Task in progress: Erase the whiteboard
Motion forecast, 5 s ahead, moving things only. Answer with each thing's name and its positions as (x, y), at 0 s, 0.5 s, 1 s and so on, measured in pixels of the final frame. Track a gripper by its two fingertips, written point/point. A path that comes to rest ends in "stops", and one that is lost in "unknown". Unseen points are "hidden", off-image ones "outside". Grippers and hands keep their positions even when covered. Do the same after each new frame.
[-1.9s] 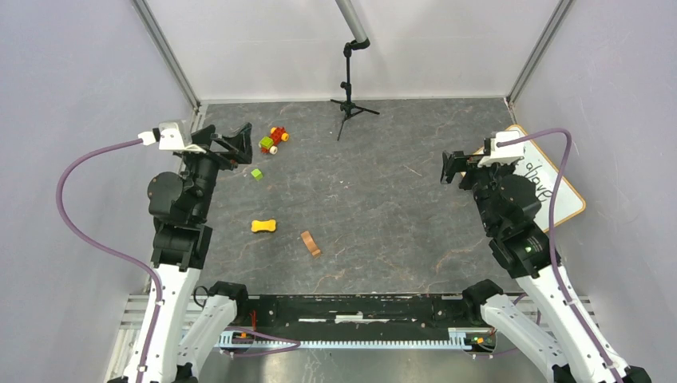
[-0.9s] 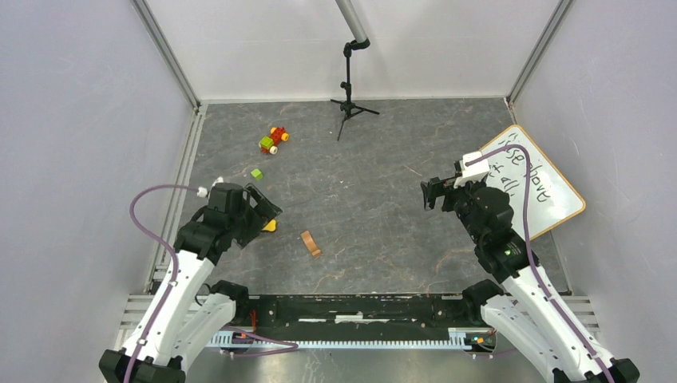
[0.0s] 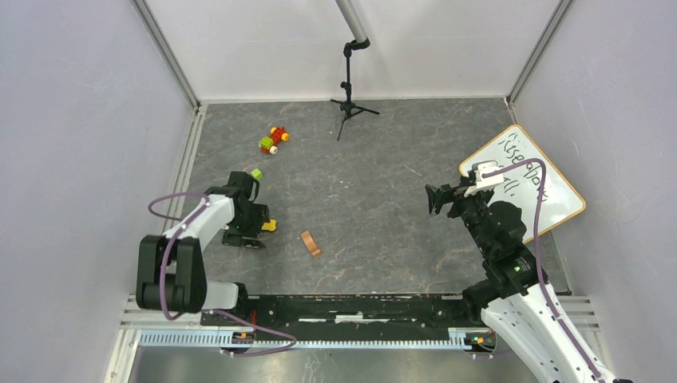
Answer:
yellow bone-shaped eraser: (263, 225) hidden (274, 219) (332, 201) (364, 220) (369, 223) (369, 223) (367, 227) (364, 231) (364, 233) hidden
robot's left gripper: (262, 247)/(267, 224) (265, 237)/(269, 219) (273, 222)/(274, 217) (336, 205)/(340, 201) (354, 237)/(370, 225) (311, 180)/(335, 174) (292, 127)/(323, 135) (285, 143)/(317, 154) stops
robot's right gripper: (426, 185)/(458, 177) (426, 187)/(458, 179) (423, 190)/(454, 183) (423, 192)/(454, 185) (425, 196)/(456, 192) (386, 224)/(404, 213) (369, 226)/(381, 219) (354, 226)/(365, 217) (351, 235)/(364, 223) (362, 236)/(374, 221) (356, 239)/(365, 227)

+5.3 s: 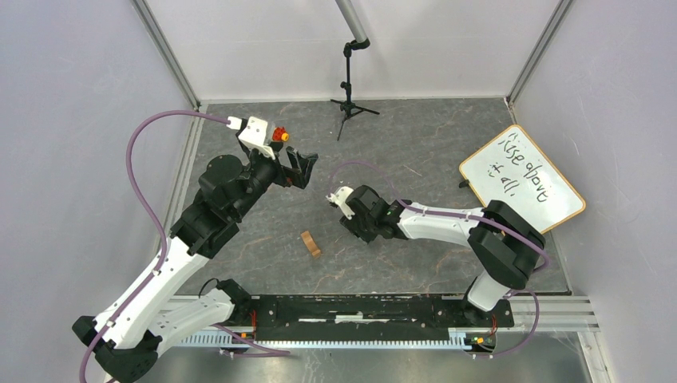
yellow bone-shaped eraser: hidden hidden hidden (509, 147) (508, 155) (495, 161) (496, 161) (494, 164) (495, 166) (505, 169) (500, 174)
robot's left gripper: (284, 143)/(316, 154) (278, 143)/(311, 152) (277, 147)/(310, 158) (295, 165)/(327, 180) stops
robot's right gripper: (358, 236)/(364, 228) (362, 219)/(366, 214) (458, 151)/(465, 150) (513, 157)/(520, 157) (509, 161)/(515, 159) (489, 169)/(495, 168) (486, 167)/(492, 166) (500, 173)/(506, 172) (476, 175)/(481, 173) (519, 179)/(526, 179) (491, 181)/(496, 180)

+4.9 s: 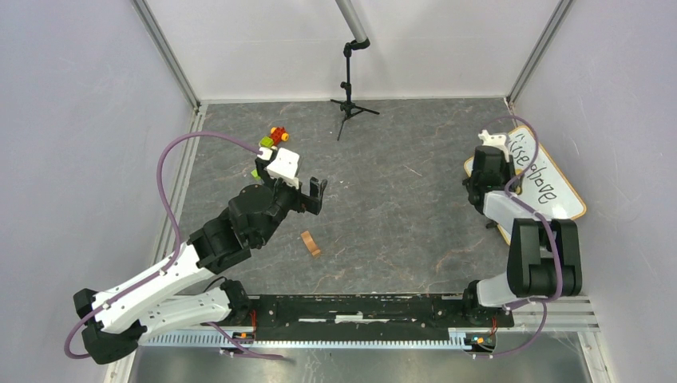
yellow bone-shaped eraser: (511, 173) (489, 176) (512, 179) (511, 178) (518, 153) (535, 140) (521, 147) (490, 146) (511, 129) (524, 129) hidden
robot's right gripper: (510, 181)/(516, 181) (485, 178)/(491, 177) (517, 197)/(523, 198) (485, 189)/(491, 189) (512, 160)/(518, 161) (534, 149)/(541, 149) (524, 154)/(530, 153) (483, 156)/(488, 154) (520, 129)/(526, 128) (522, 140)/(528, 139) (489, 149)/(494, 148)

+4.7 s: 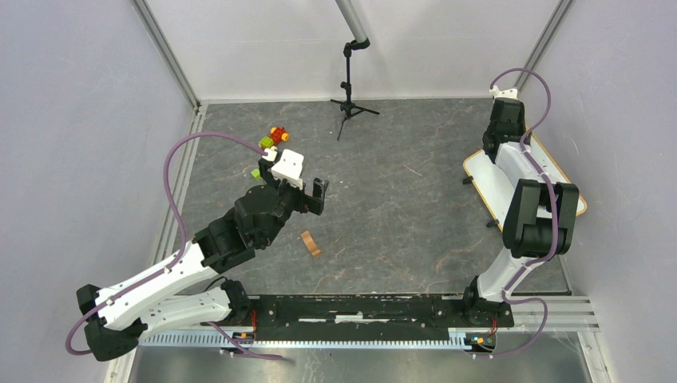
yellow bone-shaped eraser: (523, 130) hidden hidden (499, 154) (496, 153) hidden (513, 147) (515, 146) (511, 152) (500, 161) hidden
robot's right gripper: (520, 140)/(526, 139) (480, 155)/(485, 153) (511, 125)/(517, 125) (508, 142)/(514, 141) (485, 153)/(490, 153) (523, 123)/(529, 123) (518, 139)/(524, 139) (501, 144)/(507, 143) (523, 140)/(529, 140) (495, 159)/(501, 158) (528, 158)/(534, 159)

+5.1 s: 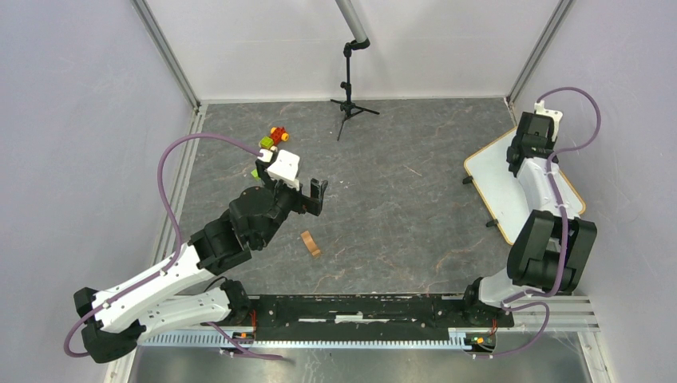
yellow bone-shaped eraser: hidden hidden hidden (554, 198) hidden (534, 182) (550, 194) (522, 182) (549, 183) (531, 176) hidden
robot's left gripper: (292, 167)/(326, 181) (293, 167)/(327, 181) (297, 168)/(330, 183) (309, 174)/(340, 191) stops
robot's right gripper: (536, 165)/(542, 167) (510, 172)/(516, 173) (517, 179)/(522, 180) (549, 204)/(554, 207) (530, 191)/(536, 193) (519, 186)/(524, 187) (547, 199)/(552, 202) (521, 188)/(527, 190) (539, 186)/(544, 188) (540, 186)/(546, 189) (510, 182)/(516, 184)

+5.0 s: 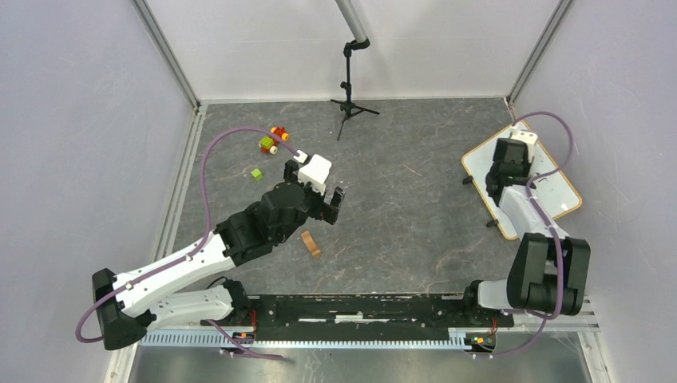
robot's left gripper: (313, 177)/(343, 194) (313, 177)/(343, 194) (313, 177)/(343, 195) (318, 181)/(347, 200) (318, 181)/(347, 200) (318, 181)/(347, 200) (318, 178)/(349, 196) (328, 160)/(360, 177) stops
robot's right gripper: (517, 182)/(523, 183) (534, 179)/(539, 181) (510, 169)/(516, 170) (551, 196)/(556, 199) (511, 181)/(517, 183) (539, 186)/(545, 189) (512, 185)/(517, 187) (511, 168)/(517, 170) (528, 171)/(533, 172) (530, 161)/(535, 163) (501, 161)/(507, 162)

